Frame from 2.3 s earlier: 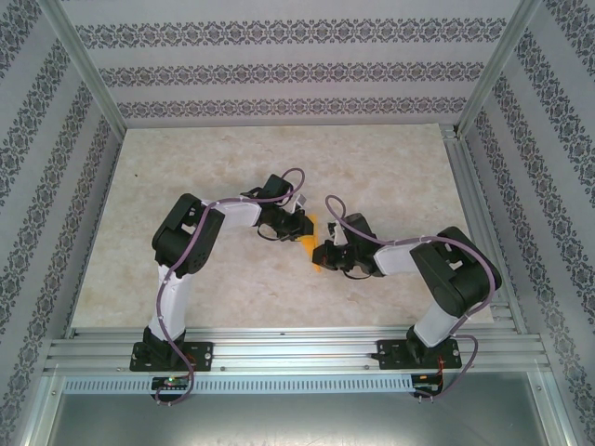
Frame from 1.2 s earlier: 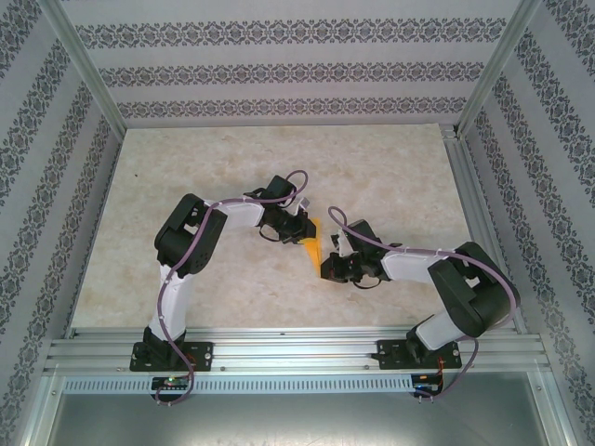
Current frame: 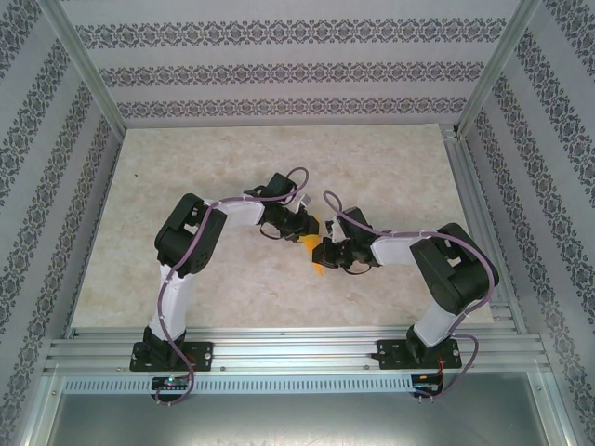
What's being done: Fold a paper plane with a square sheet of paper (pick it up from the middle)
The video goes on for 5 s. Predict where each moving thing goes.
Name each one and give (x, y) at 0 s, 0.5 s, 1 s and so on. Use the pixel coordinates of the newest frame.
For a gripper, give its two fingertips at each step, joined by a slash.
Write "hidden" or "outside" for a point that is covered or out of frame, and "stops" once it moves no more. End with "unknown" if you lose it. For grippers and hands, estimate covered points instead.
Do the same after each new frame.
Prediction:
robot's left gripper: (314, 238)/(319, 235) (313, 232)/(316, 231) (311, 241)/(312, 241) (309, 236)/(310, 236) (308, 224)/(309, 224) (300, 210)/(302, 209) (310, 218)/(312, 217) (309, 233)/(309, 233) stops
robot's right gripper: (312, 261)/(312, 261) (312, 260)/(312, 260) (312, 260)/(312, 260) (313, 261)/(313, 261) (313, 261)/(313, 261) (313, 261)/(313, 261) (313, 261)/(313, 261) (314, 260)/(314, 260) (304, 243)/(304, 243) (311, 254)/(311, 254) (317, 268)/(317, 268)

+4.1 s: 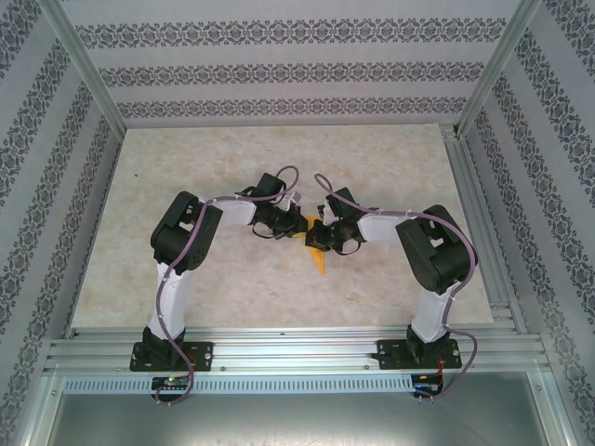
orange folded paper plane: (314, 238) (317, 242) (320, 245) (321, 248) (321, 248) (318, 247) (311, 247) (325, 219) stops
robot's left gripper: (308, 233)/(309, 233) (309, 235)/(309, 234) (309, 235)/(309, 235) (309, 235)/(309, 235) (306, 211)/(313, 208) (294, 220)/(301, 217) (290, 217)/(297, 214) (262, 217)/(268, 213) stops
robot's right gripper: (306, 245)/(306, 245) (312, 256)/(312, 256) (317, 270)/(317, 270) (326, 279)/(328, 279) (333, 253)/(339, 256) (322, 253)/(328, 255) (312, 255)/(312, 255) (322, 221)/(322, 221) (326, 223)/(328, 223) (326, 228)/(330, 228) (323, 231)/(333, 230)

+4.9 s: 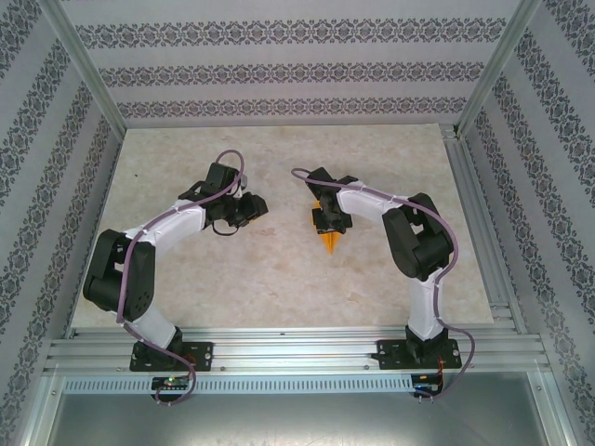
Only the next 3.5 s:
robot's left gripper: (260, 216)/(266, 212) (260, 216)/(267, 212) (261, 216)/(267, 212) (261, 215)/(267, 211) (244, 201)/(252, 197) (161, 209)/(196, 200) (172, 210)/(204, 209) (173, 207)/(205, 206)
robot's right gripper: (324, 231)/(332, 230) (323, 232)/(330, 231) (321, 231)/(331, 230) (318, 225)/(332, 223) (351, 174)/(387, 175) (409, 215)/(443, 224) (396, 194)/(429, 200) (397, 196)/(429, 200)

